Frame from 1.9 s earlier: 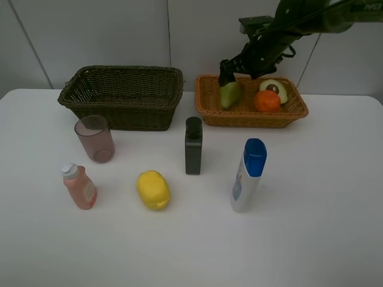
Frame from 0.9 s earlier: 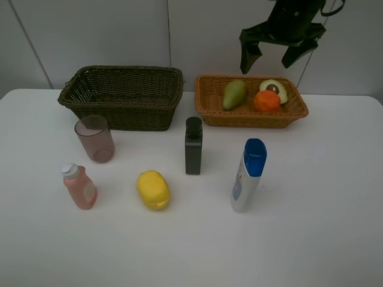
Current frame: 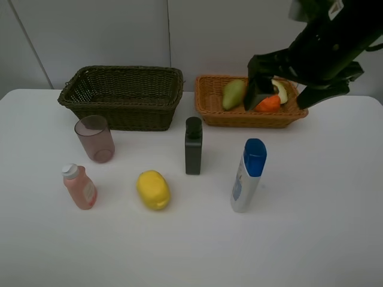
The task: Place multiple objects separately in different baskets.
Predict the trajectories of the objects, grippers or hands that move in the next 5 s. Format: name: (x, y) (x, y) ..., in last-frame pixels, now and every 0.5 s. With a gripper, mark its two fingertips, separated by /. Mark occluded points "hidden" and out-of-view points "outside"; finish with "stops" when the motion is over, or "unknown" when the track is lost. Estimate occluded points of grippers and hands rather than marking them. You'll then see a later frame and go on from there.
white bottle with blue cap: (248, 175) (248, 175) (248, 175) (248, 175) (248, 175) (248, 175) (248, 175) (248, 175) (247, 175) (245, 176) (249, 166)
right gripper: (247, 110)/(301, 109) (221, 133)/(283, 128) (213, 157)/(273, 153) (211, 172)/(268, 169) (217, 176)/(272, 171) (215, 177)/(268, 172) (220, 176)/(264, 170) (230, 174)/(258, 169) (233, 174)/(255, 169) (231, 174)/(254, 170) (234, 165)/(258, 161)

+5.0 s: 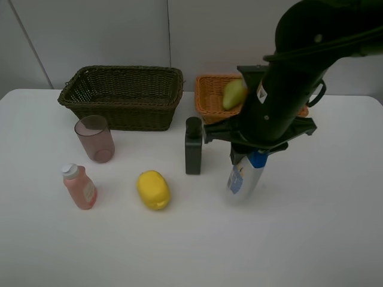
white bottle with blue cap: (249, 166) (248, 118) (235, 71) (191, 40) (157, 52) (151, 70) (151, 77) (153, 79) (156, 84) (162, 91) (162, 91)
right gripper: (235, 164)/(259, 160) (234, 114)/(260, 108) (221, 65)/(247, 58) (180, 32)/(201, 28) (146, 44)/(164, 41) (142, 65)/(158, 62) (142, 72)/(158, 70) (143, 74)/(160, 72) (141, 72)/(166, 69) (137, 68)/(175, 62) (139, 61)/(180, 54)

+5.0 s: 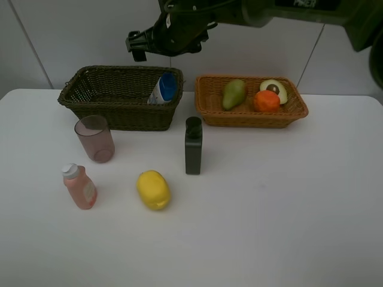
right gripper: (139, 61)/(180, 54) (153, 46)/(200, 39) (168, 63)/(218, 56) (168, 84)/(220, 81) (169, 119)/(218, 117) (169, 144)/(215, 142) (170, 145)/(216, 143) (175, 146)/(217, 142) (183, 146)/(213, 143) (191, 145)/(209, 143) (191, 142)/(209, 140)

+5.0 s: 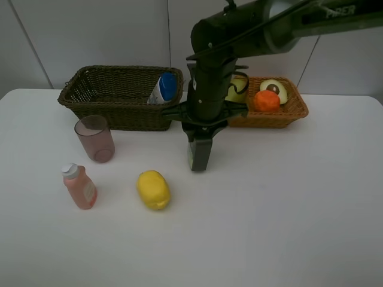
black rectangular bottle: (200, 144) (197, 124) (172, 93) (150, 68) (138, 59) (138, 75) (138, 82) (135, 85) (130, 89) (114, 95) (108, 97)
right gripper: (191, 142)/(209, 140) (187, 120)/(207, 118) (161, 86)/(182, 84) (141, 66)/(161, 63) (131, 61)/(148, 58) (131, 77)/(146, 74) (132, 83)/(146, 80) (131, 83)/(151, 79) (127, 82)/(157, 77) (128, 81)/(160, 76) (129, 70)/(163, 67)

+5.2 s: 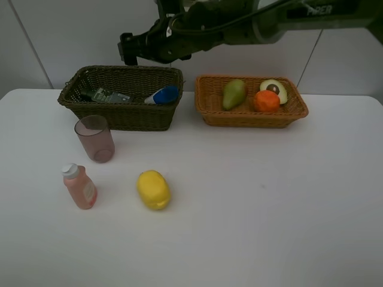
right gripper: (130, 65)/(164, 62) (174, 60)/(218, 52) (218, 54)/(272, 41) (295, 66)/(347, 52) (340, 73)/(382, 60) outside outside outside outside outside outside

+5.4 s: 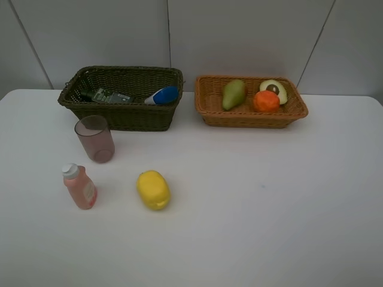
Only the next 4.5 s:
left gripper: outside outside outside outside outside outside (11, 94)/(55, 103) (33, 107)/(73, 116) (54, 120)/(89, 128) (63, 128)/(96, 136)

